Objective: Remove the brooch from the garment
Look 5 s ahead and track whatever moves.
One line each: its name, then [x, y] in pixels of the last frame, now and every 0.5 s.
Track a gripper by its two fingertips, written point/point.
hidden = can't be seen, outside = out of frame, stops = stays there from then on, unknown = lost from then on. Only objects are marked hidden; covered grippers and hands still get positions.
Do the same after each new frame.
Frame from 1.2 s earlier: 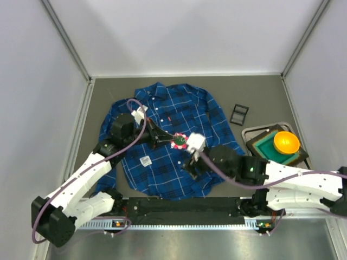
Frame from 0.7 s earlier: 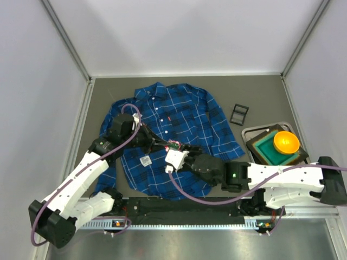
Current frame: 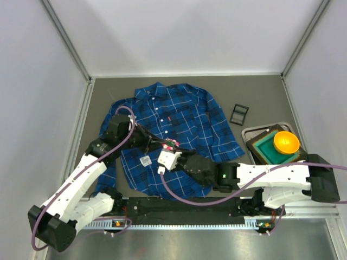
pink flower brooch: [170, 144] [202, 130] [228, 123] [239, 120] [240, 117] [240, 115] [239, 115] [239, 115] stops
left gripper: [167, 141]/[166, 145] [165, 130]/[158, 143] [168, 128]/[159, 137] [171, 127]/[162, 134] stops
right gripper: [172, 146]/[174, 149] [204, 131]/[202, 134] [230, 124]/[229, 127] [241, 120]/[241, 122] [242, 117]/[242, 119] [242, 115]/[242, 117] [241, 115]/[241, 117] [240, 114]/[240, 117] [240, 114]/[240, 117] stops

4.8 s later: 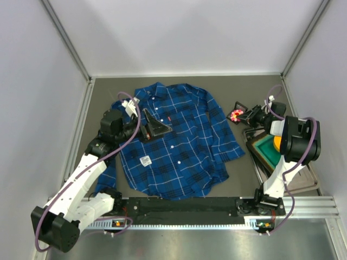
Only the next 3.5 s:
left gripper: [172, 129]/[163, 136] [172, 129]/[163, 136] [172, 131]/[163, 137] [172, 131]/[163, 138] [172, 131]/[163, 138] [172, 131]/[163, 138] [170, 131]/[161, 137] [162, 125]/[153, 132]
right gripper: [237, 115]/[238, 118] [238, 116]/[239, 119] [240, 117]/[240, 120] [239, 117]/[239, 119] [238, 115]/[238, 117] [238, 116]/[239, 118] [242, 116]/[243, 124] [246, 110]/[239, 132]

